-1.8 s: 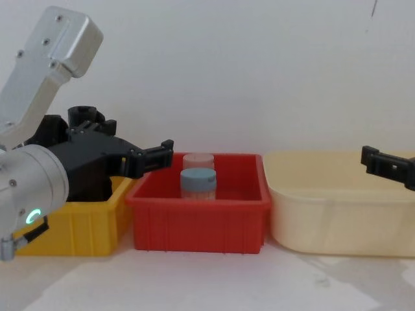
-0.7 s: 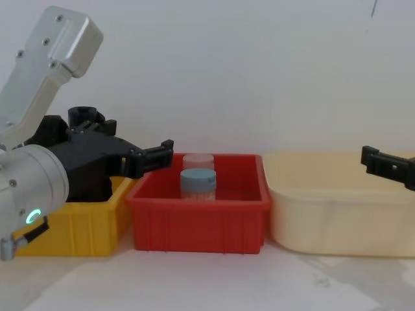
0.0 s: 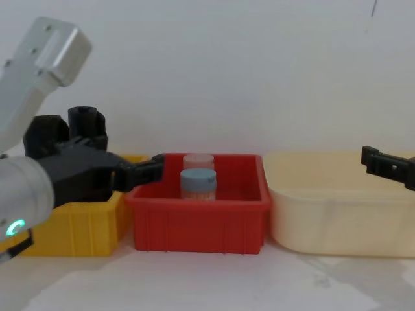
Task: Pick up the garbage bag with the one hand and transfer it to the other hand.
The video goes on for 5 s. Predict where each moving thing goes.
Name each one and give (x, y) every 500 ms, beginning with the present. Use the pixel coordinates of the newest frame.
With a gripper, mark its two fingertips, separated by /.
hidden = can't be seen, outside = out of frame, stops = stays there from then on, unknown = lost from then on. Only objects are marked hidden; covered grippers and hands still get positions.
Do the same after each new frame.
black garbage bag roll: (49, 174) (49, 174) (49, 174) (49, 174) (49, 174) (49, 173) (60, 153) (74, 127) (99, 66) (154, 38) (195, 44)
left gripper: (159, 167)/(101, 145) (115, 164)/(56, 147) (70, 160)/(10, 149) (44, 160)/(0, 150) (56, 158)/(7, 150) (65, 157)/(30, 150) (75, 134)/(47, 128) (85, 106)/(62, 102) (108, 40)/(87, 40) (161, 4)/(143, 8) (202, 7)/(185, 12)
right gripper: (366, 157)/(414, 144) (366, 157)/(414, 144) (366, 157)/(414, 144) (366, 157)/(414, 144) (366, 157)/(414, 144) (366, 157)/(414, 144) (366, 157)/(414, 144) (366, 157)/(414, 144) (366, 157)/(414, 144) (358, 150)/(414, 139) (322, 128)/(373, 114)

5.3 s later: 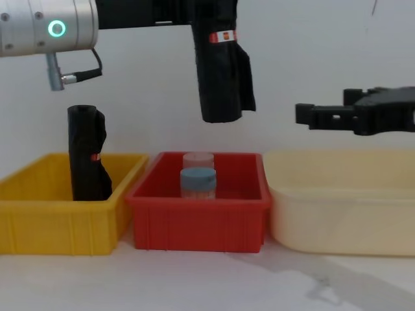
black garbage bag roll: (220, 47) (242, 51) (257, 54) (271, 60) (275, 62) (273, 62) (278, 60) (293, 55) (309, 72) (322, 118) (336, 164)
left gripper: (227, 9)/(211, 14) (250, 11)/(233, 16) (267, 13)/(250, 18) (281, 18)/(265, 23) (287, 19)/(270, 25) (289, 20)/(272, 25) (292, 18)/(257, 28) (265, 16)/(224, 27) (220, 17)/(175, 25) (184, 23)/(141, 30) (149, 30)/(106, 34)
right gripper: (301, 114)/(348, 98) (270, 111)/(317, 95) (249, 115)/(295, 99) (240, 111)/(285, 97) (243, 107)/(279, 97) (247, 106)/(266, 99) (252, 102)/(271, 96) (268, 95)/(286, 91) (280, 92)/(300, 89) (280, 89)/(308, 85) (280, 87)/(316, 81)

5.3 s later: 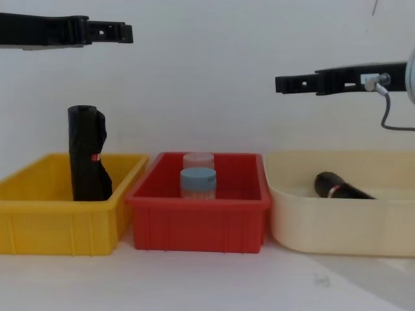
black garbage bag roll: (344, 192) (356, 192) (365, 192) stops
toothpick jar with blue lid: (198, 196) (198, 196) (198, 196) (198, 196) (198, 196) (199, 196) (200, 195) (201, 195) (201, 195) (197, 193) (202, 170)
right gripper: (280, 85)/(320, 79) (233, 97)/(276, 86) (192, 110)/(236, 95) (172, 123)/(212, 110) (153, 136)/(187, 124) (153, 149)/(182, 138) (166, 162)/(192, 151) (179, 176)/(201, 164) (184, 183)/(201, 171) (182, 181)/(195, 172) (187, 154)/(199, 147)

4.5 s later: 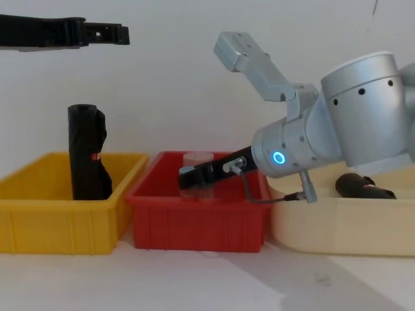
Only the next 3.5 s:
toothpick jar with blue lid: (197, 193) (202, 170) (261, 103) (303, 142) (312, 188) (307, 191) stops
left gripper: (124, 36)/(83, 38) (124, 36)/(83, 38) (124, 36)/(83, 38) (124, 36)/(83, 38) (134, 40)/(91, 42) (150, 46)/(105, 48) (164, 53)/(118, 53) (172, 60)/(127, 58)
right gripper: (182, 181)/(195, 172) (187, 154)/(199, 147) (251, 80)/(264, 78) (298, 56)/(328, 56) (300, 62)/(344, 59) (279, 68)/(328, 57) (259, 74)/(313, 57) (242, 84)/(296, 63)

